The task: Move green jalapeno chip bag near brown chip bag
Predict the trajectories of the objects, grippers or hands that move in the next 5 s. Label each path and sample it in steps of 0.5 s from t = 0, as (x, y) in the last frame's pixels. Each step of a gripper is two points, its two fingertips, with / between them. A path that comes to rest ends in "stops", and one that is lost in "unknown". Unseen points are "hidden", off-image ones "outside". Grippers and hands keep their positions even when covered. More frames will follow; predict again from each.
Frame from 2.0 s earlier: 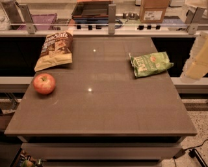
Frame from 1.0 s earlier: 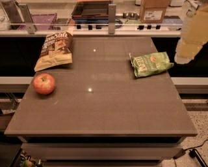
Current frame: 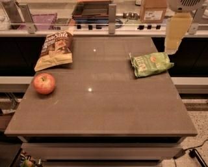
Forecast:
robot gripper: (170, 53)/(167, 42) (165, 57)/(163, 44) (160, 62)/(159, 48) (156, 67)/(155, 51) (153, 70)/(153, 53) (150, 72)/(150, 54) (150, 77)/(149, 57) (150, 79)/(149, 59) (151, 82)/(150, 61) (151, 79)/(150, 63) (151, 76)/(151, 66)

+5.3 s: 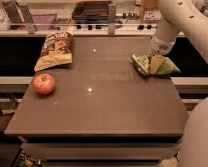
green jalapeno chip bag: (155, 65) (150, 59) (145, 51) (137, 46) (128, 42) (118, 39) (108, 40) (100, 43) (94, 48) (94, 48) (93, 50)
robot gripper: (151, 74)/(151, 68) (147, 67)/(146, 61) (141, 59)/(141, 54) (133, 54)/(133, 49) (125, 50)/(125, 45) (115, 47)/(115, 42) (106, 48)/(106, 43) (98, 51)/(98, 46) (93, 55)/(93, 50) (92, 56)/(92, 50) (92, 58)/(92, 50)

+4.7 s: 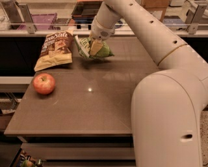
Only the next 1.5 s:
green jalapeno chip bag: (94, 48) (92, 51) (91, 53) (90, 55)
robot gripper: (92, 56)/(92, 51) (93, 59)/(92, 50) (93, 63)/(92, 49) (94, 65)/(92, 49)

